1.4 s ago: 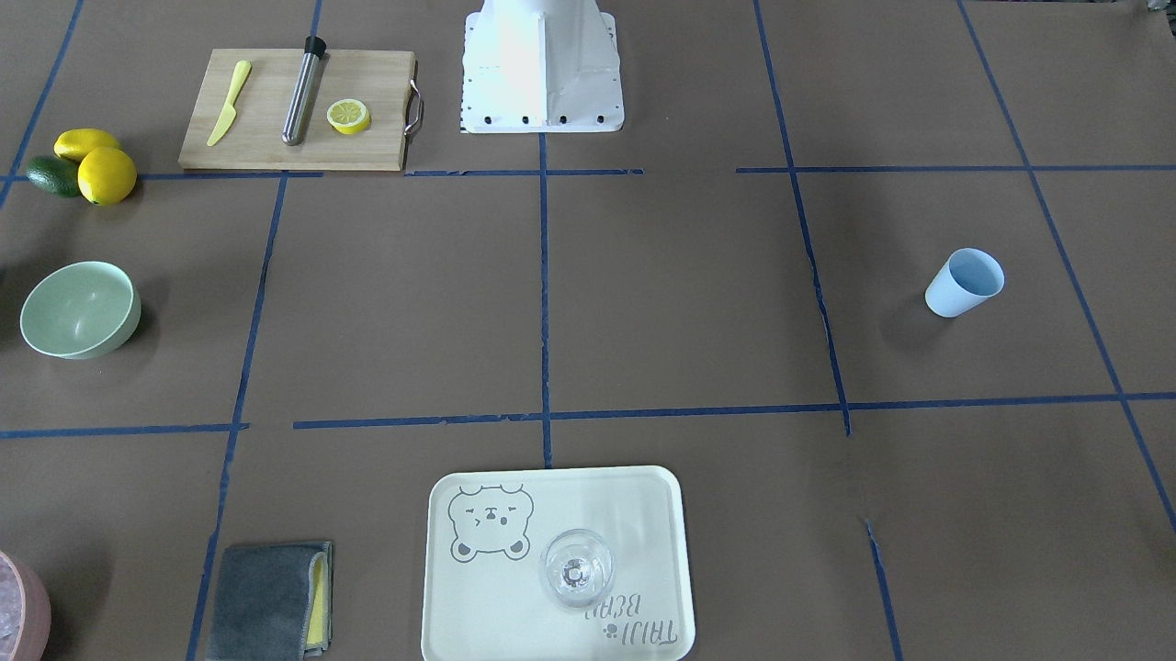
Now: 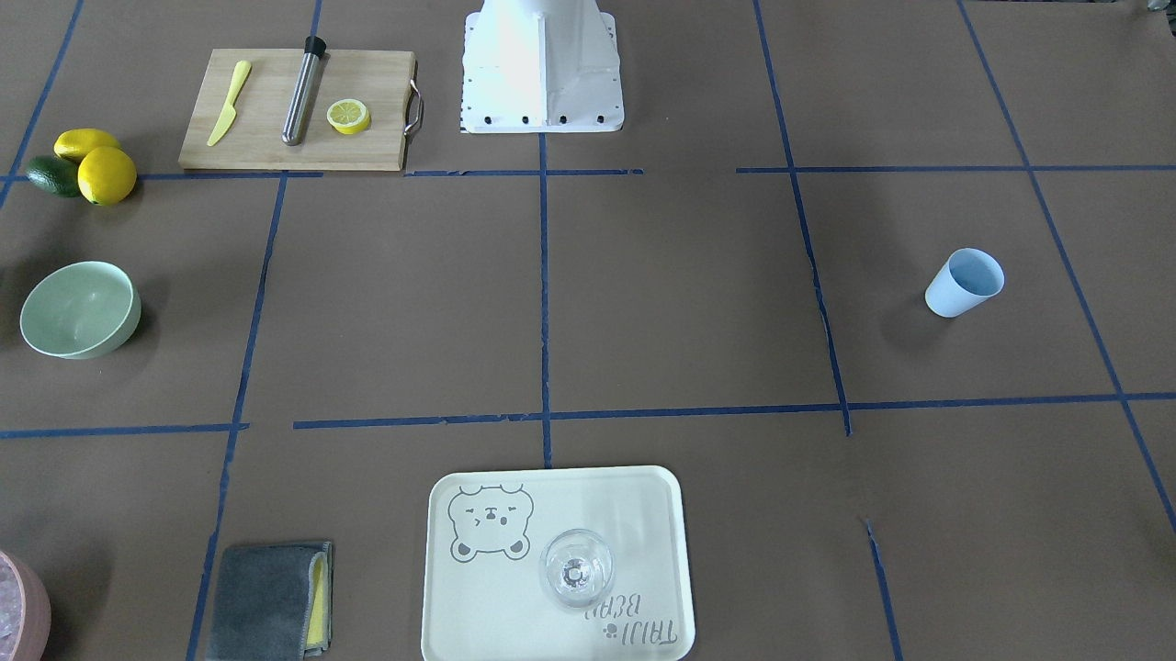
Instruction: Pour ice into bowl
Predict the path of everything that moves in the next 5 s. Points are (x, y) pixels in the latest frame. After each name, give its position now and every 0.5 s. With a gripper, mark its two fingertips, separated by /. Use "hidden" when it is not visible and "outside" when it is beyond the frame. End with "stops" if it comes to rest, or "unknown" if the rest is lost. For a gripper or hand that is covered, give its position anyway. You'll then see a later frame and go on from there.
green bowl: (81, 310) (81, 310) (81, 310) (86, 308) (94, 304) (102, 300) (147, 296) (200, 292) (253, 288) (313, 283) (367, 278)
robot's left gripper: outside outside outside/(1155, 223) outside/(1114, 216) outside/(1104, 215) (1155, 234)/(1080, 220) (1081, 237)/(1011, 223) (1029, 223)/(966, 216) (1000, 217)/(943, 217) (993, 240)/(936, 240) (989, 258)/(932, 260)
robot's right gripper: outside (6, 310)/outside (46, 318)/outside (68, 311)/(10, 318) (86, 308)/(31, 315) (73, 312)/(63, 313) (65, 304)/(62, 304) (91, 297)/(89, 297) (217, 295)/(214, 295) (293, 290)/(290, 290) (341, 278)/(338, 278)

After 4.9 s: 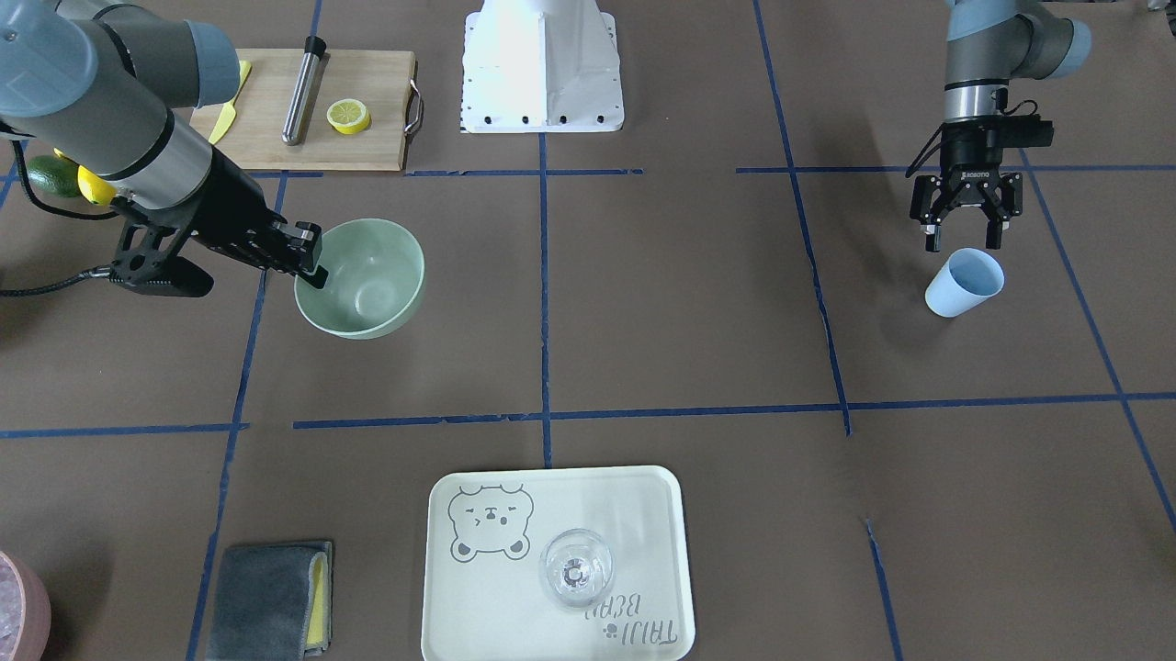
green bowl: (360, 279) (388, 273) (416, 268) (449, 261) (512, 251) (589, 265) (654, 285) (662, 295) stops
light blue cup: (963, 283) (962, 283) (962, 284) (965, 285) (996, 287) (1019, 288) (1026, 290) (994, 298) (939, 294) (864, 279) (789, 265)
robot's left gripper: (989, 255)/(932, 256) (989, 275)/(931, 279) (984, 287)/(927, 293) (982, 297)/(936, 302) (1018, 302)/(972, 306) (1041, 300)/(990, 303) (1055, 299)/(998, 302) (1026, 305)/(968, 308) (901, 313)/(845, 318) (825, 281)/(774, 291) (812, 265)/(776, 282)
robot's right gripper: (333, 280)/(330, 280) (356, 276)/(353, 275) (373, 271)/(370, 271) (410, 262)/(407, 262) (474, 250)/(471, 250) (588, 272)/(585, 272) (618, 293)/(614, 293) (642, 288)/(606, 287) (564, 296)/(499, 295) (496, 308)/(431, 309) (491, 311)/(426, 313)

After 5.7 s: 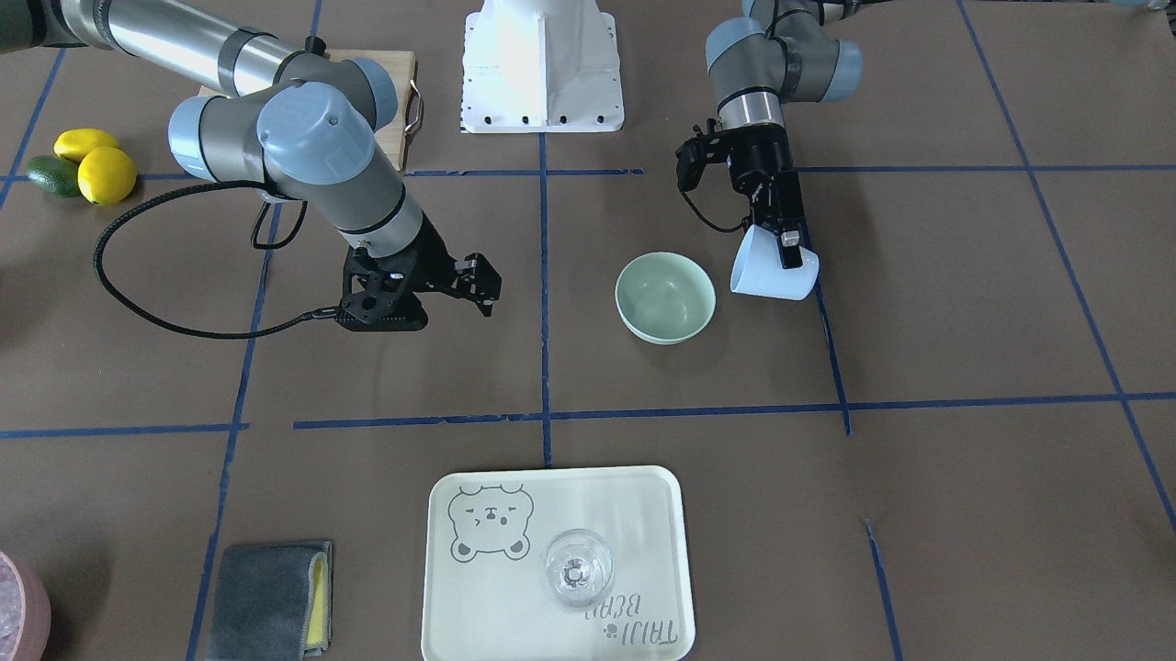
light blue cup: (774, 264) (767, 263) (761, 263) (753, 254) (741, 242) (731, 231) (727, 226) (723, 222) (743, 223) (836, 240) (930, 258)
single ice cube: hidden hidden (713, 277) (695, 307) (671, 349) (649, 386) stops
robot's left gripper: (785, 263)/(772, 279) (775, 260)/(775, 277) (767, 258)/(774, 274) (749, 253)/(760, 269) (747, 250)/(757, 266) (734, 225)/(737, 243) (721, 228)/(700, 238) (722, 228)/(681, 228) (762, 236)/(713, 229) (857, 262)/(803, 262) (944, 270)/(890, 276)
robot's right gripper: (487, 311)/(422, 313) (486, 311)/(421, 312) (487, 310)/(421, 311) (486, 310)/(421, 311) (487, 309)/(422, 310) (490, 308)/(425, 309) (493, 306)/(428, 308) (495, 305)/(430, 307) (500, 302)/(435, 304) (542, 283)/(478, 284) (625, 282)/(561, 283)

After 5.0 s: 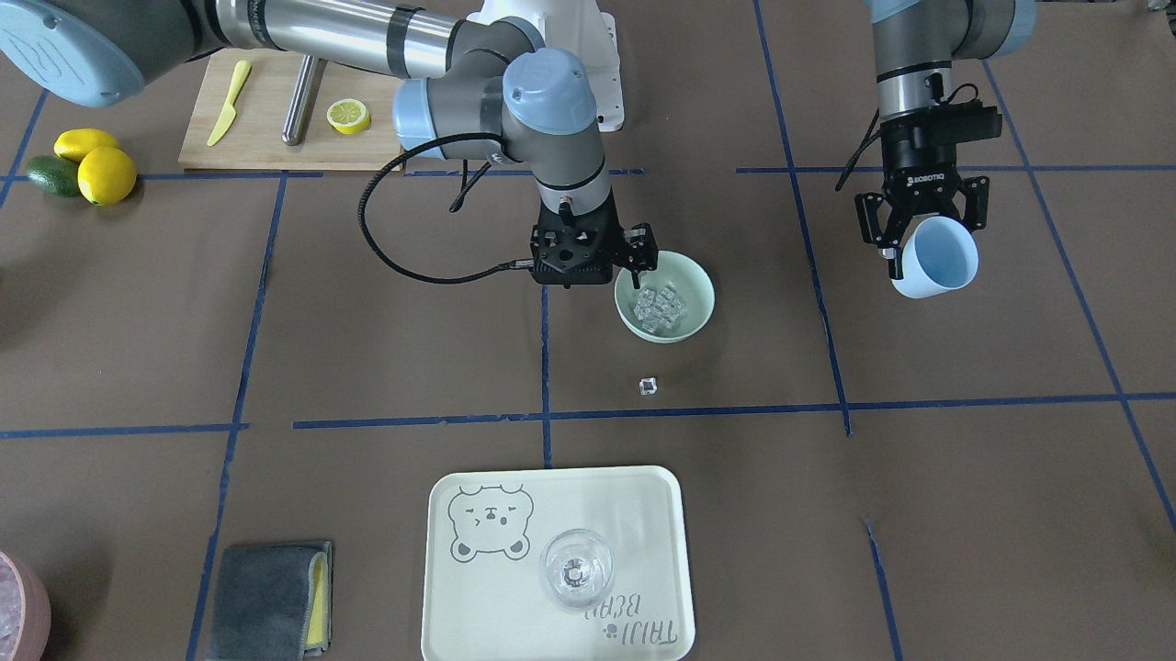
green bowl: (665, 299) (665, 299) (665, 299) (668, 297) (679, 290) (627, 287) (573, 283) (514, 274) (454, 265) (381, 264) (288, 278)
light blue cup: (935, 259) (955, 265) (975, 272) (991, 279) (1025, 283) (1009, 285) (991, 286) (986, 287) stops
pile of ice cubes: (658, 308) (658, 308) (658, 308) (662, 307) (674, 301) (624, 298) (573, 294) (518, 286) (462, 277) (394, 276) (305, 289)
robot's left gripper: (948, 269)/(894, 276) (988, 267)/(935, 272) (996, 272)/(943, 278) (1007, 294)/(958, 299) (1039, 293)/(993, 301) (1018, 293)/(977, 301) (997, 298)/(958, 306) (1008, 289)/(952, 300) (1033, 257)/(970, 267) (1063, 250)/(988, 258) (1114, 272)/(1028, 276)
robot's right gripper: (629, 283)/(565, 283) (654, 291)/(593, 290) (646, 295)/(596, 294) (626, 297)/(620, 297) (632, 295)/(629, 295) (563, 293)/(560, 294) (493, 285)/(490, 285) (458, 283)/(455, 283) (428, 279)/(425, 280) (336, 268)/(333, 268) (195, 285)/(191, 286)

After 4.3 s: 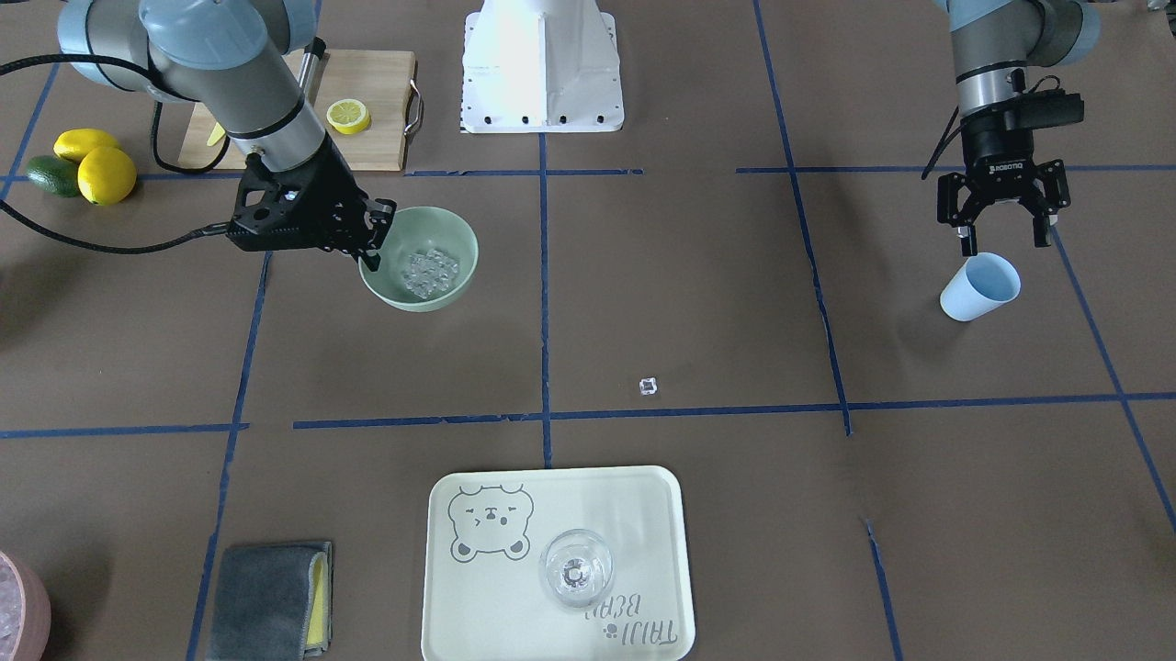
green bowl: (417, 259) (324, 273) (230, 287) (146, 300) (126, 302) (114, 303) stops
pile of ice cubes: (428, 272) (339, 284) (250, 296) (170, 307) (149, 308) (136, 308) stops
robot's left gripper: (1041, 248)/(972, 256) (1090, 263)/(1008, 269) (1157, 278)/(1064, 280) outside/(1099, 284) outside/(1128, 291) outside outside outside outside outside outside
robot's right gripper: (381, 269)/(378, 269) (245, 279)/(242, 279) (144, 300)/(141, 300) (80, 309)/(76, 309) (32, 298)/outside outside outside outside outside stops

